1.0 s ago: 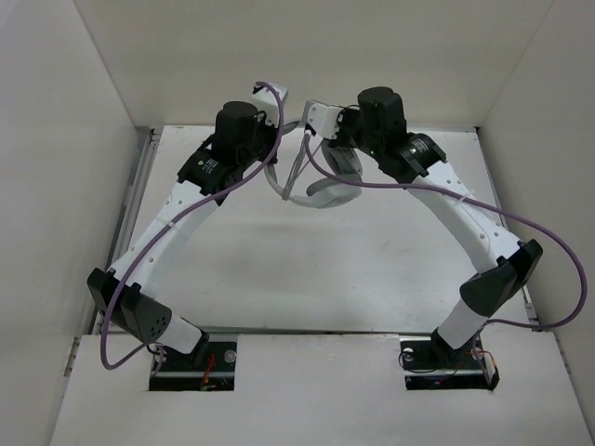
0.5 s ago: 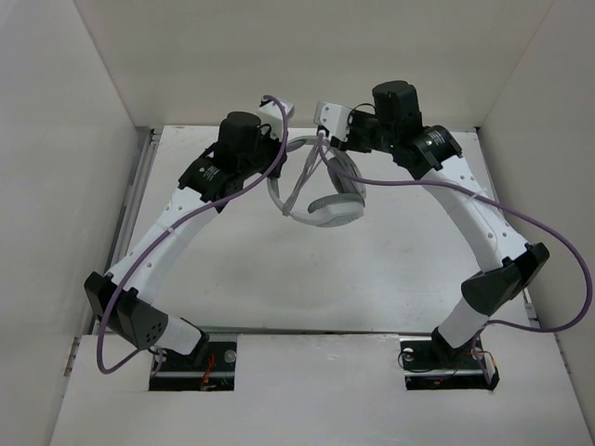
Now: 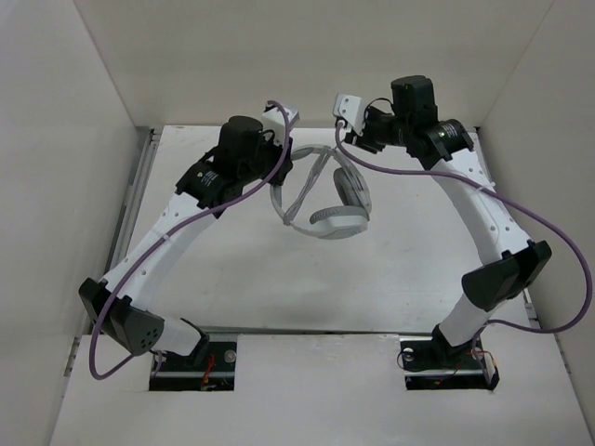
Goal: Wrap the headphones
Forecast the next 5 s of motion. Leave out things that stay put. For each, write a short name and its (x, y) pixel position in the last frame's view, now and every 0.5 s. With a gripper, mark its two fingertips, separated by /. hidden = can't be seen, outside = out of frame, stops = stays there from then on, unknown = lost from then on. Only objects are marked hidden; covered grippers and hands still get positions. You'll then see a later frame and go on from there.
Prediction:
white headphones with cable: (323, 193) (323, 195) (320, 191) (321, 182) (329, 181) (336, 188) (339, 199) (338, 201) (332, 202) stops
robot's left gripper: (287, 162)/(292, 164) (287, 164)/(292, 167) (285, 161)/(289, 163) (281, 156)/(285, 158) (294, 163)/(298, 164) (301, 178)/(305, 178) (306, 191)/(309, 191) (302, 196)/(308, 196) (292, 191)/(304, 192) (289, 155)/(306, 158) (127, 164)/(164, 155)
robot's right gripper: (350, 138)/(353, 124) (347, 154)/(350, 142) (354, 182)/(358, 174) (371, 206)/(375, 198) (392, 203)/(397, 196) (407, 203)/(413, 197) (412, 208)/(419, 203) (419, 209)/(426, 204) (425, 210)/(433, 205) (434, 212)/(443, 207) (478, 210)/(510, 211)

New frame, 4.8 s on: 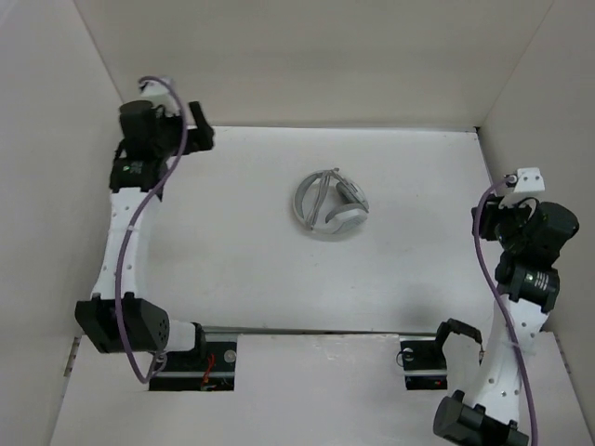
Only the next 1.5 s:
robot's left gripper: (178, 134)/(215, 131) (118, 210)/(153, 199) (110, 211)/(145, 202) (103, 210)/(139, 201)
robot's right gripper: (473, 208)/(490, 206) (493, 215)/(535, 223) (520, 211)/(554, 228) (512, 203)/(548, 217)

